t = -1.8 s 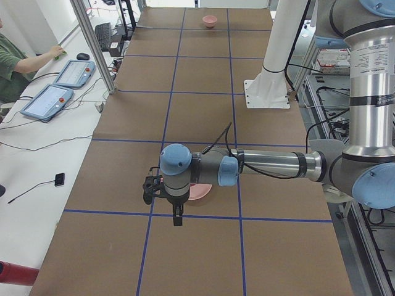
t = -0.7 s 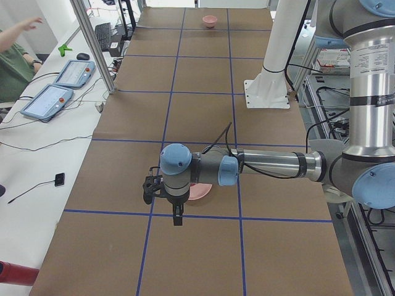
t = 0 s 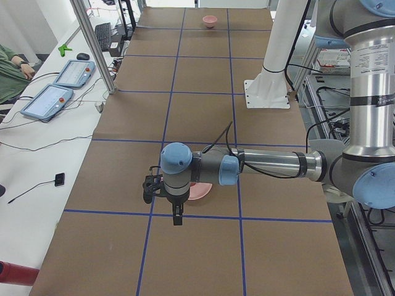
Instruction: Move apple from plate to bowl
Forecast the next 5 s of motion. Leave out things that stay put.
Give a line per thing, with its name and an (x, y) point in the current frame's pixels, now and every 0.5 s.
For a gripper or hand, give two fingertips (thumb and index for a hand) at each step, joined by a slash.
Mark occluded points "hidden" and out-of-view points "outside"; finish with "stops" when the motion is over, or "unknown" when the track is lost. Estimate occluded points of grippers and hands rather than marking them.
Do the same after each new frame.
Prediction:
hand on the left: outside outside outside outside (7, 62)/(7, 67) (9, 78)/(10, 82) (11, 101)/(14, 104) stops
hand on the right: (28, 75)/(31, 78) (25, 72)/(30, 75) (27, 70)/(32, 73) (32, 69)/(36, 71) (36, 67)/(40, 69) (37, 67)/(41, 69) (36, 67)/(40, 69) (28, 68)/(33, 70) (21, 68)/(25, 71) (25, 68)/(29, 71) (32, 68)/(35, 70)
robot's left gripper: (178, 222)/(179, 199) (178, 221)/(179, 198) (177, 220)/(178, 197) (171, 220)/(174, 198) (175, 225)/(178, 202) (176, 223)/(179, 200) (175, 221)/(178, 198) (176, 220)/(179, 197) (176, 220)/(179, 197) (176, 217)/(179, 195) (175, 213)/(178, 191)
robot's right gripper: (196, 5)/(197, 1) (195, 4)/(195, 0) (195, 5)/(196, 0) (194, 4)/outside (195, 6)/(196, 1) (202, 8)/(201, 4) (207, 11)/(206, 7) (209, 16)/(208, 12) (209, 18)/(208, 14) stops

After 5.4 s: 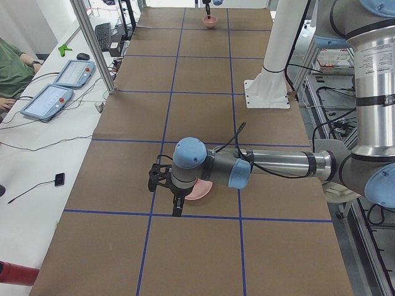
pink bowl: (210, 22) (194, 21) (179, 20) (164, 20) (169, 43) (175, 64) (176, 73) (178, 82) (179, 85) stops
robot's right gripper: (210, 20)/(209, 20) (204, 20)/(204, 20) (186, 16)/(186, 16) (166, 19)/(167, 19) (167, 39)/(167, 38) (177, 62)/(177, 62) (177, 74)/(177, 74) (180, 79)/(180, 79) (181, 82)/(181, 82) stops

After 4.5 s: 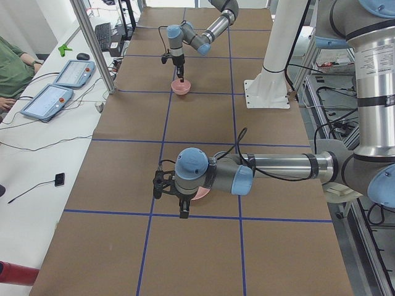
hand on the left: (12, 99)/(16, 102) (12, 99)/(16, 102) (12, 99)/(16, 102) (12, 99)/(16, 102) (14, 92)/(18, 96) (16, 86)/(20, 90) (23, 74)/(26, 77) (20, 42)/(21, 41) (14, 8)/(12, 2) outside outside
hand on the right: (37, 67)/(40, 69) (37, 67)/(40, 69) (37, 67)/(40, 69) (37, 67)/(40, 69) (38, 65)/(41, 67) (38, 63)/(42, 65) (34, 37)/(34, 41) (34, 17)/(36, 19) (37, 3)/(41, 1) outside outside
robot's left gripper: (183, 212)/(184, 189) (183, 211)/(184, 188) (179, 200)/(180, 178) (181, 185)/(181, 165) (185, 179)/(185, 161) (187, 179)/(189, 162) (185, 182)/(187, 166) (183, 183)/(185, 167) (184, 183)/(186, 167) (188, 182)/(190, 166) (189, 184)/(191, 168)
robot's right gripper: (183, 84)/(183, 83) (182, 85)/(183, 81) (175, 68)/(177, 64) (167, 44)/(171, 41) (168, 37)/(170, 34) (171, 40)/(173, 37) stops

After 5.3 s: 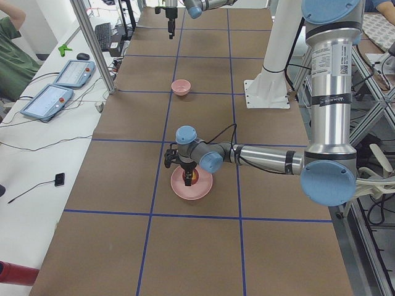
red and yellow apple: (190, 177) (183, 161) (176, 145) (170, 129) (172, 101) (175, 77) (179, 80) (181, 85) stops
robot's left gripper: (189, 185)/(191, 170) (189, 182)/(190, 169) (184, 174)/(186, 160) (169, 135)/(168, 123) (170, 94)/(168, 84) (175, 82)/(173, 72) (179, 85)/(177, 76) (182, 89)/(180, 80) (182, 91)/(180, 83) (182, 90)/(180, 80) (180, 84)/(178, 74)
robot's right gripper: (172, 41)/(174, 38) (172, 40)/(174, 38) (172, 39)/(174, 36) (171, 33)/(173, 30) (174, 26)/(173, 21) (179, 22)/(178, 18) stops

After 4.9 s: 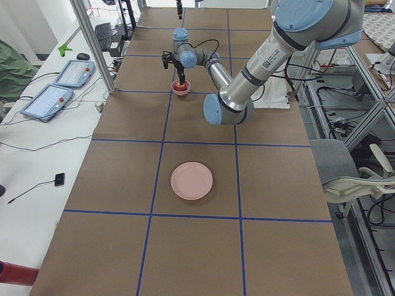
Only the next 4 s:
robot's left gripper: (181, 85)/(179, 75) (165, 99)/(168, 87) (146, 146)/(154, 132) (142, 194)/(155, 177) (160, 233)/(171, 213) (156, 239)/(165, 216) (158, 219)/(164, 197) stops
robot's right gripper: (181, 21)/(180, 16) (182, 20)/(181, 15) (184, 14)/(182, 9) (189, 7)/(188, 2) (193, 5)/(193, 1) stops

